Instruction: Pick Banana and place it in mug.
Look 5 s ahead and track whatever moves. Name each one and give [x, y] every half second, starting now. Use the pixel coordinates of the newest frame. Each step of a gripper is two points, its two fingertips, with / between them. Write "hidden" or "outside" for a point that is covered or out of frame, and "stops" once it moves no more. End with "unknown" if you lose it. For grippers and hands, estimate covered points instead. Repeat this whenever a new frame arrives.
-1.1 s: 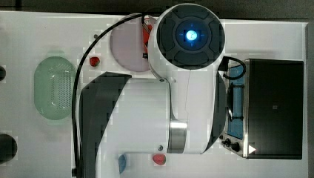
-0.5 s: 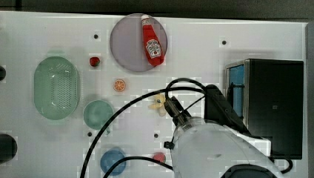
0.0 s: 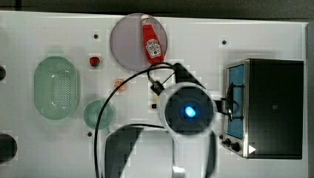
yellow peeled toy banana: [159, 105] hidden [159, 105] [159, 105] [161, 106] [162, 106] [166, 108] hidden hidden [78, 118] [81, 119]
gripper: [182, 113]/[160, 93] [174, 118]/[153, 111] [179, 106]/[159, 103] [178, 111]/[159, 108] [171, 106]/[159, 105] [171, 106]/[162, 105] [180, 110]/[168, 108] [188, 115]/[173, 112] [135, 116]/[121, 113] [86, 115]/[73, 111] [85, 115]/[75, 112]

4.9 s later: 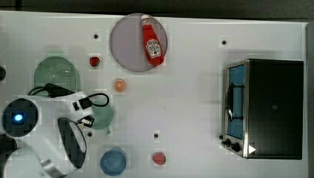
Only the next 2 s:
yellow peeled toy banana: [81, 119] hidden hidden [103, 116] hidden
gripper: [85, 116]/[75, 112] [98, 125]/[89, 121] [103, 119]/[83, 109] [104, 119]/[81, 107] [133, 107]/[107, 83]

